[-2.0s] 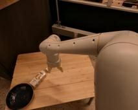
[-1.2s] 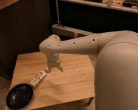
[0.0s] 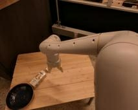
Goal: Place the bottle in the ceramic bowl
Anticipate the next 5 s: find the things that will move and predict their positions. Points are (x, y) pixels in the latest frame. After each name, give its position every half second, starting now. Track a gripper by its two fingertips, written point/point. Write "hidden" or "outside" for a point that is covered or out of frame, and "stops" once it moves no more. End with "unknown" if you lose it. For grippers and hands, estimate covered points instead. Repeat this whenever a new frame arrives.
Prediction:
robot's right gripper: (49, 72)/(62, 70) (49, 69)/(63, 69) (52, 63)/(64, 66) (47, 62)/(59, 65) (44, 61)/(56, 65) (42, 62)/(53, 65) (41, 62)/(52, 66) (41, 62)/(52, 66) (43, 62)/(54, 66) (43, 62)/(54, 67) (41, 64)/(52, 68)

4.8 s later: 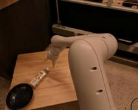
clear bottle with white label: (39, 78) (39, 78) (39, 78) (39, 78) (39, 78) (39, 78) (39, 78) (38, 78) (37, 79) (37, 78) (35, 77)
robot's right gripper: (42, 63)/(53, 67) (40, 65)/(51, 69) (40, 67)/(51, 71) (40, 68)/(50, 72) (39, 70)/(49, 73) (38, 71)/(48, 75) (36, 73)/(47, 76) (35, 74)/(44, 76) (39, 75)/(40, 75) (39, 74)/(40, 75) (40, 70)/(41, 71)

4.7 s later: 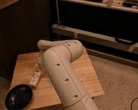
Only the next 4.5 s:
clear bottle with white label: (36, 77) (35, 76) (34, 75) (29, 80) (25, 84) (22, 87) (22, 88) (21, 88) (22, 90) (21, 92)
robot's right gripper: (39, 74)/(40, 74) (41, 70)/(42, 70) (38, 71)/(39, 71) (33, 75)/(34, 76) (27, 78)/(29, 79) (25, 80)/(26, 80) (24, 81)/(26, 81) (17, 83)/(29, 81) (12, 85)/(31, 81) (12, 85)/(31, 81)

